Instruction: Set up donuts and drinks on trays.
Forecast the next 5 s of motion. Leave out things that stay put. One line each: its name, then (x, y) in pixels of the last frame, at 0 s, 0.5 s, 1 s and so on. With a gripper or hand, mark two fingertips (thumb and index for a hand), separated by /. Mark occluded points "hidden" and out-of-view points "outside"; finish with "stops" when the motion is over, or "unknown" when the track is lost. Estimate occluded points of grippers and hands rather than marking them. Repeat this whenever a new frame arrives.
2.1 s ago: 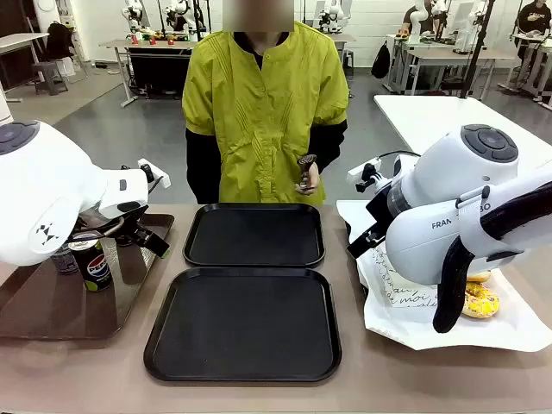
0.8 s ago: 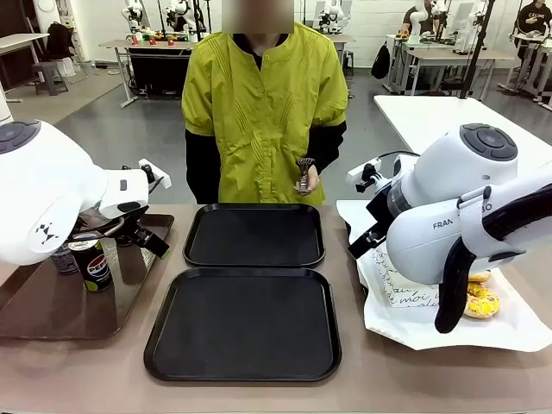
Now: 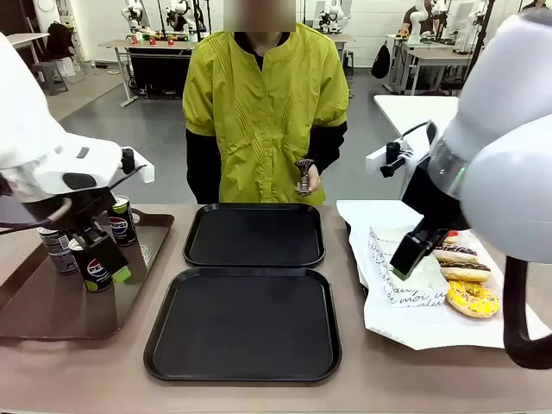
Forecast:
red glazed donut: (438, 235) (438, 235) (438, 235) (438, 235) (438, 235) (438, 235) (438, 235) (438, 235) (437, 227) (438, 200) (440, 162)
metal tongs: (304, 174) (303, 175) (302, 175) (302, 175) (303, 175) (345, 172) (434, 175) (460, 206) (457, 203) (449, 187) (442, 165)
hand on the left: outside outside outside outside outside outside outside outside outside (272, 191)/(268, 197) (359, 219)/(354, 227)
hand on the right: (310, 176)/(298, 187) (310, 176)/(297, 188) (309, 177)/(296, 188) (309, 177)/(295, 188) (309, 177)/(295, 188) (345, 175)/(342, 185) (423, 174)/(442, 183) (457, 190)/(476, 201) (454, 190)/(471, 199) (445, 179)/(459, 187) (434, 166)/(443, 176)
robot's left gripper: (123, 279)/(98, 250) (123, 281)/(98, 252) (126, 244)/(99, 241) (51, 181)/(50, 217) (11, 216)/(12, 256) outside outside outside outside outside (14, 203)/outside
robot's right gripper: (436, 244)/(402, 274) (435, 246)/(402, 275) (438, 234)/(406, 238) (503, 220)/(505, 186) (544, 273)/outside outside stops

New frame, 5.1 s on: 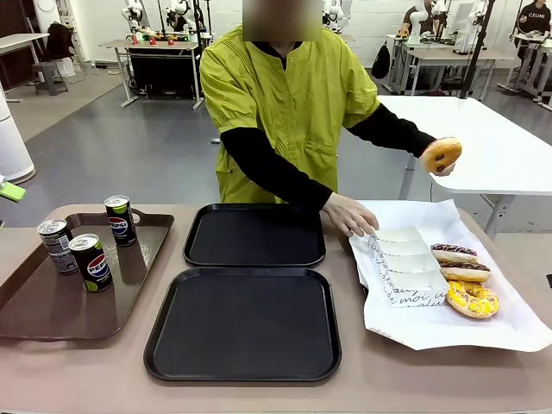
red glazed donut: (441, 154) (408, 141) (290, 155) (257, 179) (249, 188) (268, 268) (290, 326) (292, 332) stops
white paper box with script: (397, 241) (368, 204) (278, 191) (258, 194) (252, 200) (270, 289) (292, 339) stops
metal tongs: (441, 161) (416, 154) (324, 157) (307, 157) (307, 154) (332, 150) (341, 149) (329, 153) (315, 155) (307, 157) (328, 169)
hand on the left: (377, 225)/(372, 233) (348, 191)/(354, 208) (261, 177)/(264, 191) (238, 177)/(241, 190) (232, 183)/(234, 196) (248, 259)/(249, 282) (269, 312)/(265, 341) (231, 251)/(224, 267) (201, 202)/(193, 208) outside outside
hand on the right: (432, 164)/(440, 173) (414, 158)/(417, 169) (346, 150)/(344, 165) (317, 147)/(314, 163) (322, 151)/(320, 168) (326, 163)/(319, 173) (335, 160)/(328, 170) (326, 164)/(318, 175) (313, 167)/(304, 178) (305, 167)/(297, 178) (331, 170)/(331, 183)
robot's left gripper: (23, 202)/(1, 229) (63, 222)/(18, 227) (93, 221)/(47, 223) (91, 223)/(46, 225) (92, 231)/(49, 229) (101, 239)/(57, 241) (107, 240)/(63, 244) (107, 250)/(63, 253) (110, 257)/(66, 259) (100, 262)/(84, 263) (95, 262)/(90, 262)

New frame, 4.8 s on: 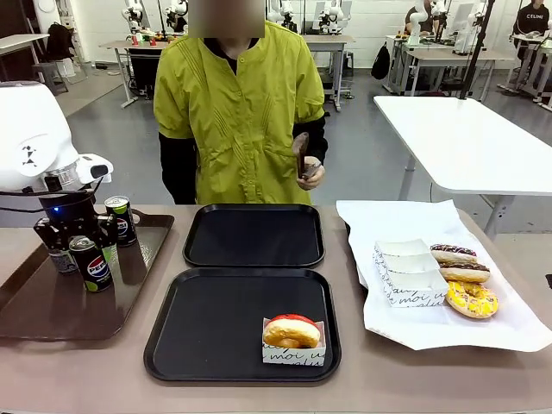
chocolate donut with sprinkles: (454, 254) (454, 254) (454, 254) (454, 254) (451, 250) (448, 216) (429, 175) (396, 155) (348, 133) (250, 154) (241, 176)
white paper box with script: (403, 255) (403, 255) (403, 255) (403, 255) (403, 255) (403, 255) (402, 254) (367, 237) (280, 202) (250, 194) (241, 191)
black and lime Pepsi can: (91, 263) (91, 263) (77, 235) (60, 222) (63, 223) (72, 227) (156, 260) (202, 277) (204, 277) (213, 277) (211, 287)
metal tongs: (304, 161) (363, 179) (460, 190) (497, 212) (492, 212) (466, 198) (423, 171) (394, 159) (360, 146) (290, 165) (283, 170)
hand on the left: outside outside outside outside (212, 202)/(205, 208) (248, 181)/(246, 192) (352, 225)/(352, 240) (347, 226)/(348, 240) (261, 191)/(267, 203) (233, 182)/(235, 195) outside
hand on the right: (305, 169)/(298, 180) (370, 172)/(380, 186) (461, 179)/(474, 191) (499, 207)/(507, 221) (490, 205)/(498, 220) (467, 184)/(486, 190) (411, 167)/(422, 179) (389, 160)/(396, 172) (367, 150)/(370, 166) (298, 158)/(297, 172) (292, 159)/(291, 173)
robot's left gripper: (106, 260)/(78, 261) (105, 260)/(78, 261) (96, 235)/(66, 234) (80, 219)/(47, 218) (82, 221)/(50, 219) (95, 226)/(65, 223) (176, 269)/(151, 260) (222, 280)/(200, 267) (220, 280)/(198, 268) (227, 282)/(207, 268) (225, 291)/(206, 278)

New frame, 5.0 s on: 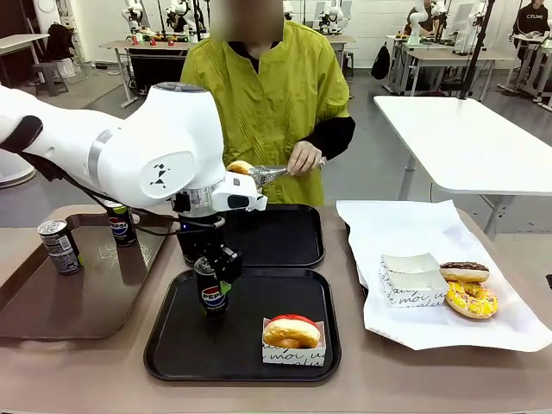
chocolate donut with sprinkles: (241, 176) (242, 184) (275, 211) (293, 231) (294, 235) stops
white paper box with script: (241, 191) (241, 196) (273, 223) (290, 242) stops
metal tongs: (283, 170) (297, 156) (327, 153) (341, 153) (336, 153) (323, 150) (312, 148) (322, 151) (373, 166) (423, 182) (469, 203)
hand on the left: outside (225, 179)/(224, 193) (255, 207)/(257, 221) (268, 225)/(266, 241) (229, 211)/(219, 221) outside outside outside outside outside outside
hand on the right: (292, 159)/(291, 173) (307, 157)/(306, 173) (328, 158)/(323, 171) (337, 159)/(330, 170) (332, 159)/(325, 171) (319, 157)/(313, 170) (308, 155)/(301, 168) (319, 157)/(314, 170) (372, 164)/(376, 178) (425, 172)/(437, 186) (471, 191)/(487, 206)
robot's left gripper: (225, 291)/(206, 278) (224, 300)/(198, 281) (225, 293)/(197, 270) (201, 271)/(168, 244) (166, 247)/(128, 226) (169, 250)/(130, 229) (165, 238)/(126, 218) (89, 180)/(47, 171) (49, 183)/(2, 179) (50, 184)/(3, 180) (46, 202)/outside

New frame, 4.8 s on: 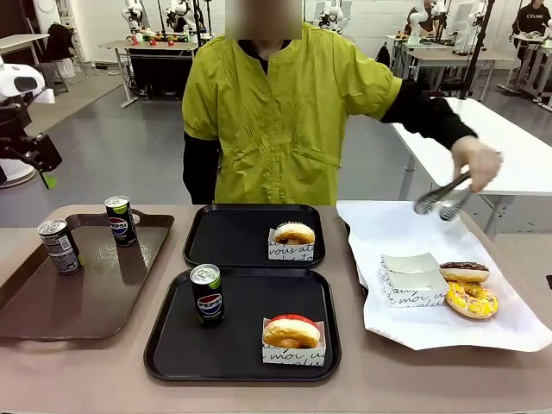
chocolate glazed donut: (465, 273) (464, 273) (455, 249) (442, 211) (429, 172) (401, 150) (388, 138) (387, 134) (392, 137) (389, 134) (377, 124)
white paper box with script: (410, 271) (410, 271) (408, 270) (406, 270) (403, 269) (403, 269) (403, 269) (403, 269) (401, 269) (398, 259) (329, 191)
black and lime Pepsi can: (60, 247) (60, 247) (60, 247) (60, 247) (60, 247) (60, 247) (60, 247) (57, 247) (54, 248) (39, 240) (24, 221)
metal tongs: (454, 191) (493, 220) (492, 218) (463, 197) (434, 175) (389, 165) (368, 159) (368, 157) (372, 159) (370, 157) (362, 150)
hand on the left: outside outside outside outside outside (231, 179)/(228, 188) (291, 194)/(287, 204) (365, 228)/(360, 241) (384, 251)/(379, 272) (385, 251)/(381, 264) (312, 186)/(315, 199)
hand on the right: (457, 177)/(474, 191) (492, 213)/(505, 229) (489, 216)/(499, 232) (459, 195)/(469, 210) (429, 175)/(439, 188) (382, 168)/(378, 180) (361, 163)/(351, 176) (362, 160)/(352, 174) (366, 162)/(355, 176) (364, 160)/(353, 174) (357, 156)/(349, 169)
robot's left gripper: (50, 188)/(3, 185) (51, 214)/(7, 213) (63, 221)/(20, 222) (71, 231)/(30, 231) (75, 237)/(35, 237) (78, 239)/(39, 238) (75, 244)/(43, 243) (69, 244)/(50, 243) (70, 244)/(46, 243) (61, 240)/(36, 238) (41, 220)/(18, 213)

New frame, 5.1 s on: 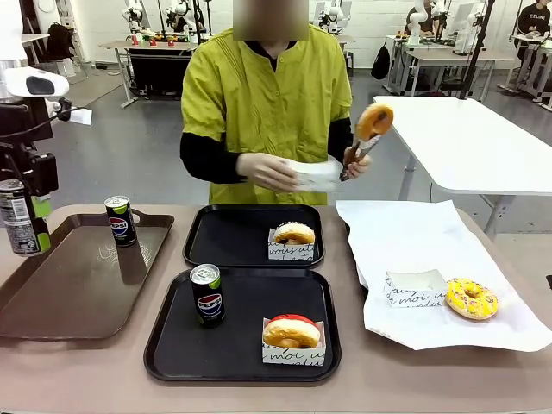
chocolate glazed donut: (374, 122) (285, 125) (257, 152) (249, 174) (271, 190) (294, 206) (295, 209) stops
white paper box with script: (312, 174) (229, 179) (236, 179) (248, 185) (270, 201) (292, 216) (293, 218) stops
black and lime Pepsi can: (22, 217) (23, 219) (74, 226) (92, 226) (59, 216) (26, 206) (27, 206) (27, 207) (31, 207) (94, 191) (133, 182)
metal tongs: (361, 148) (301, 148) (290, 154) (294, 153) (323, 143) (352, 134) (339, 136) (327, 138) (317, 139) (324, 145) (337, 152)
hand on the left: (293, 170)/(298, 183) (220, 161)/(219, 179) (223, 162)/(222, 178) (232, 169)/(233, 184) (253, 185)/(256, 201) (273, 202)/(279, 218) outside outside outside outside (224, 181)/(218, 189)
hand on the right: (355, 155)/(348, 168) (312, 150)/(308, 161) (300, 146)/(296, 160) (302, 143)/(298, 158) (325, 144)/(320, 157) (348, 144)/(342, 155) (336, 145)/(330, 157) (324, 147)/(317, 158) (313, 147)/(306, 159) (320, 153)/(313, 165) (331, 158)/(325, 170)
robot's left gripper: (41, 216)/(19, 209) (43, 219)/(21, 212) (79, 225)/(58, 216) (148, 230)/(129, 220) (176, 223)/(158, 214) (50, 207)/(31, 197) (47, 209)/(28, 199) (47, 208)/(27, 198) (49, 208)/(29, 198) (122, 191)/(106, 180) (148, 185)/(132, 175)

